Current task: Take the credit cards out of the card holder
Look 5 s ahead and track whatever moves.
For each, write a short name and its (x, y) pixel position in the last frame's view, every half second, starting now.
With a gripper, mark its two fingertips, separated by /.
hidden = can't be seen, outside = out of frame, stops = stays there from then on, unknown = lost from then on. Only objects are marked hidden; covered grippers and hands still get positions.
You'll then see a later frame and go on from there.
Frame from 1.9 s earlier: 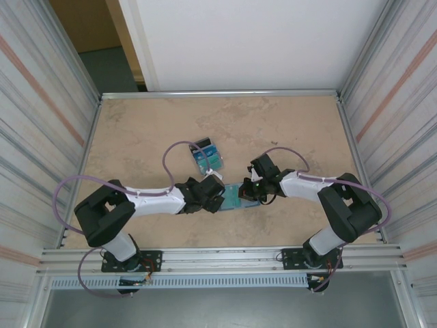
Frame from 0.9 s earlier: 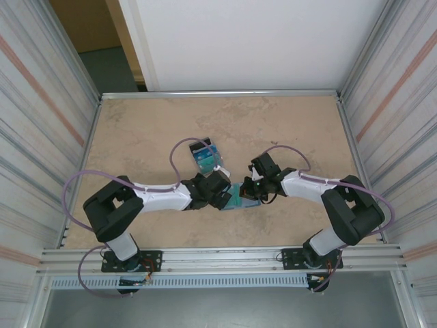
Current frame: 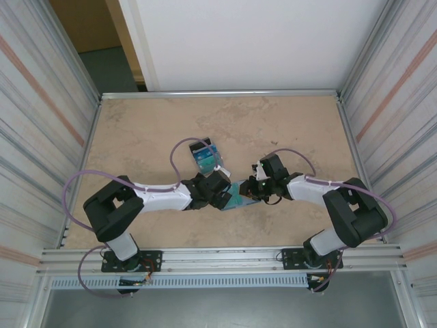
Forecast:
teal credit card: (234, 195) (234, 195) (234, 195) (233, 194) (233, 194) (233, 193) (233, 192) (238, 189) (244, 186) (243, 181) (237, 176)
robot's left gripper: (205, 180)/(225, 193) (205, 180)/(224, 193) (205, 180)/(225, 193) (206, 179)/(225, 193) (204, 179)/(224, 192) (205, 179)/(225, 192) (205, 179)/(225, 191) (205, 179)/(225, 191) (202, 179)/(221, 193) (193, 167)/(215, 181) (194, 157)/(211, 172)
robot's right gripper: (239, 192)/(242, 193) (239, 193)/(242, 194) (238, 193)/(241, 194) (238, 193)/(240, 194) (236, 192)/(238, 193) (233, 191)/(235, 192) (237, 191)/(237, 191) (243, 190)/(243, 190) (248, 188)/(248, 188) (251, 183)/(251, 183) (242, 177)/(242, 177)

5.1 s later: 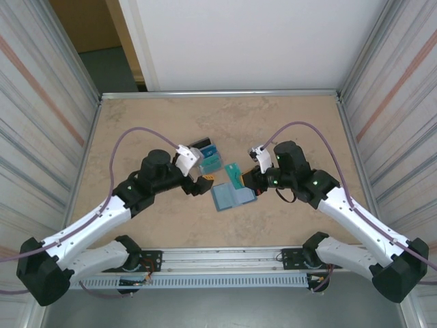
teal credit card: (235, 176) (229, 183) (229, 184) (223, 177) (218, 164) (219, 162) (221, 165) (223, 171) (225, 181) (226, 187) (221, 181)
robot's left gripper: (199, 158)/(214, 175) (219, 168)/(222, 184) (225, 182)/(225, 182) (218, 178)/(218, 178) (212, 166)/(212, 166) (215, 165)/(215, 165) (216, 167)/(216, 167) (212, 165)/(216, 173) (211, 159)/(216, 174) (222, 178)/(223, 188) (224, 183)/(224, 184)
robot's right gripper: (240, 177)/(240, 176) (235, 183)/(235, 183) (235, 183)/(235, 183) (240, 178)/(253, 164) (234, 170)/(242, 161) (229, 165)/(232, 160) (227, 164)/(229, 161) (229, 171)/(229, 171) (232, 182)/(232, 182) (229, 187)/(229, 186) (227, 186)/(228, 184)

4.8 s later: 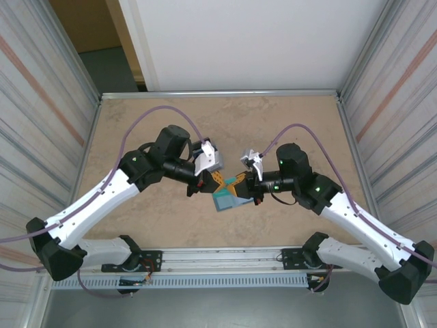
teal credit card: (226, 187) (216, 174) (209, 160) stops
robot's left gripper: (224, 184)/(224, 185) (215, 173)/(215, 173) (203, 157)/(204, 157) (208, 154)/(209, 155) (210, 156)/(211, 157) (209, 155)/(212, 159) (205, 145)/(211, 153) (161, 158)/(185, 165) (148, 167)/(173, 167) stops
robot's right gripper: (227, 187)/(227, 186) (230, 179)/(239, 166) (236, 167)/(256, 155) (248, 157)/(271, 152) (250, 157)/(273, 153) (251, 157)/(274, 154) (248, 168)/(267, 167) (232, 190)/(241, 188) (220, 198)/(227, 195) (219, 202)/(229, 198) (222, 200)/(228, 198)

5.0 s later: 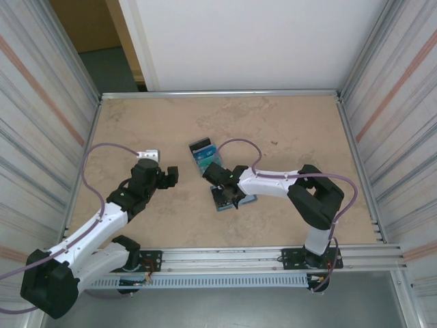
blue card holder: (234, 194) (231, 198) (228, 202) stops
robot's left gripper: (146, 167)/(171, 167) (147, 169)/(172, 168) (152, 165)/(177, 166) (154, 164)/(179, 165) (156, 164)/(181, 166) (156, 165)/(181, 167) (171, 173)/(196, 180) (181, 191)/(203, 200) (187, 193)/(209, 202) stops
robot's right gripper: (221, 200)/(228, 198) (224, 200)/(225, 200) (219, 205)/(223, 204) (229, 199)/(234, 198) (239, 198)/(245, 198) (245, 195)/(252, 194) (243, 190)/(247, 190) (226, 201)/(229, 201) (224, 204)/(226, 205) stops

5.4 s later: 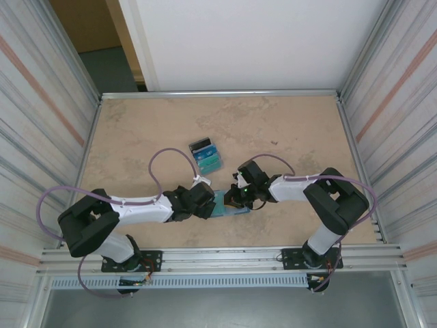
teal credit card: (217, 204) (219, 203) (221, 202) (224, 202) (225, 202) (227, 202) (228, 201) (230, 200) (230, 200) (230, 200) (238, 199)
robot's left gripper: (187, 192)/(209, 203) (187, 192)/(209, 203) (187, 192)/(209, 203) (188, 192)/(209, 202) (197, 183)/(218, 195) (198, 186)/(218, 198) stops
robot's right gripper: (223, 203)/(224, 204) (226, 200)/(226, 200) (230, 202)/(230, 202) (232, 202)/(232, 202) (232, 202)/(232, 202) (234, 201)/(234, 201) (236, 200)/(236, 200) (235, 199)/(240, 201) (232, 196)/(236, 198) (232, 197)/(233, 198) (239, 195)/(240, 195)

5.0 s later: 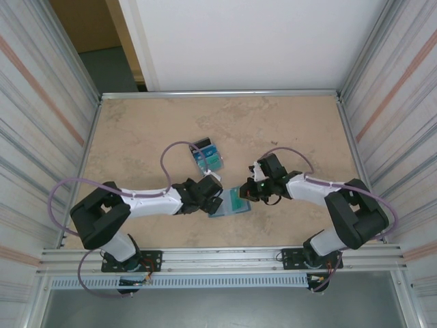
teal credit card: (238, 199) (247, 191) (239, 183) (231, 182) (227, 187) (226, 187) (223, 178) (220, 170) (218, 164) (223, 171) (227, 178)
robot's left gripper: (195, 185)/(215, 198) (190, 175)/(212, 187) (185, 157)/(206, 167) (205, 162)/(216, 180) (220, 175)/(223, 185) (223, 185)/(223, 186) (212, 175)/(213, 176) (203, 165)/(203, 165) (211, 164)/(211, 164) (198, 154)/(206, 162) (210, 156)/(216, 171)
robot's right gripper: (239, 195)/(239, 195) (248, 189)/(248, 189) (243, 178)/(243, 178) (232, 180)/(232, 180) (228, 186)/(229, 185) (228, 187)/(229, 186) (233, 181)/(244, 169) (230, 171)/(241, 162) (221, 164)/(224, 160) (226, 166)/(227, 166) (231, 176)/(231, 176)

